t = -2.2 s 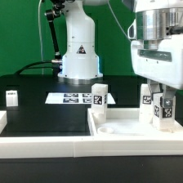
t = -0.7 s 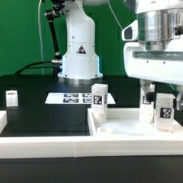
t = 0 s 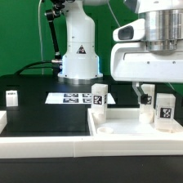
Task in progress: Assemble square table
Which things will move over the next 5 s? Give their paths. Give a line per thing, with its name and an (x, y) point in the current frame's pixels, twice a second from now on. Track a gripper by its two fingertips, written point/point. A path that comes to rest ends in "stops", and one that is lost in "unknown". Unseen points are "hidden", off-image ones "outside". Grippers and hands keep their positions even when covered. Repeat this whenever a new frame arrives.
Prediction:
gripper: (148, 104)/(181, 106) (147, 104)/(181, 106) (148, 105)/(180, 105) (155, 105)/(171, 105) (156, 105)/(171, 106) (157, 105)/(168, 107) (159, 104)/(164, 108) (162, 104)/(162, 108) (162, 103)/(162, 111) (158, 104)/(175, 109) (152, 104)/(181, 107)

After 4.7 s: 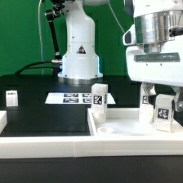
gripper: (155, 104)/(177, 109) (149, 103)/(181, 107) (149, 103)/(181, 105) (157, 104)/(173, 105) (158, 104)/(172, 106) (162, 103)/(170, 106) (164, 103)/(168, 107) (166, 103)/(166, 107) (162, 103)/(169, 110) (159, 104)/(178, 111) (150, 103)/(181, 108)

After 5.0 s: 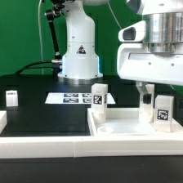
gripper: (150, 103)/(181, 108) (148, 104)/outside (154, 105)/(175, 106) (157, 105)/(172, 106) (158, 105)/(171, 107) (161, 104)/(168, 107) (165, 104)/(167, 108) (166, 104)/(166, 109) (160, 101)/(175, 109) (152, 102)/(179, 108) (147, 103)/(181, 107)

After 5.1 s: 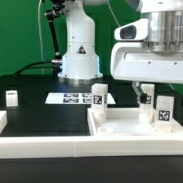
white table leg with tags: (164, 114) (164, 114) (161, 114) (161, 114) (161, 114) (162, 114) (162, 115) (155, 114) (153, 114) (152, 115) (151, 115)
white square tabletop: (130, 125) (130, 125) (128, 125) (128, 125) (128, 125) (129, 125) (128, 124) (124, 122) (123, 123) (122, 123) (120, 124)
white table leg with tags: (99, 103) (99, 103) (98, 102) (98, 102) (99, 102) (99, 102) (99, 102) (99, 98) (98, 100) (96, 101) (93, 102)
white table leg with tags: (147, 103) (147, 103) (146, 103) (146, 103) (146, 103) (146, 103) (146, 103) (146, 102) (145, 102) (143, 102) (140, 103)
gripper: (147, 103)/(181, 106) (145, 104)/(181, 105) (154, 105)/(170, 105) (154, 104)/(169, 106) (156, 104)/(165, 106) (158, 104)/(164, 107) (160, 104)/(162, 107) (159, 104)/(155, 106) (158, 103)/(153, 107) (155, 98)/(162, 105) (154, 98)/(161, 106)

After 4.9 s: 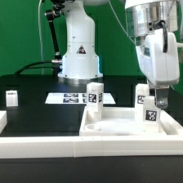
white table leg with tags: (152, 115) (148, 115) stops
white square tabletop: (121, 124) (116, 125) stops
white table leg with tags: (95, 101) (87, 103) (85, 103) stops
white table leg with tags: (142, 103) (135, 103) stops
gripper: (155, 98)/(162, 106) (143, 98)/(155, 107) (139, 96)/(153, 105) (130, 91)/(148, 98) (110, 91)/(133, 98) (76, 92)/(100, 99) (44, 94)/(73, 99) (44, 94)/(72, 99) (36, 96)/(66, 98) (31, 97)/(62, 97) (30, 97)/(59, 96)

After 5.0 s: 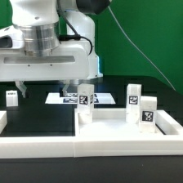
gripper: (30, 97)/(59, 96) (30, 98)/(58, 96) (31, 98)/(57, 96) (15, 96)/(40, 93) (14, 96)/(40, 93) (9, 97)/(34, 93) outside/(20, 92) outside/(16, 93) outside/(15, 94) outside/(18, 96) outside/(22, 98)

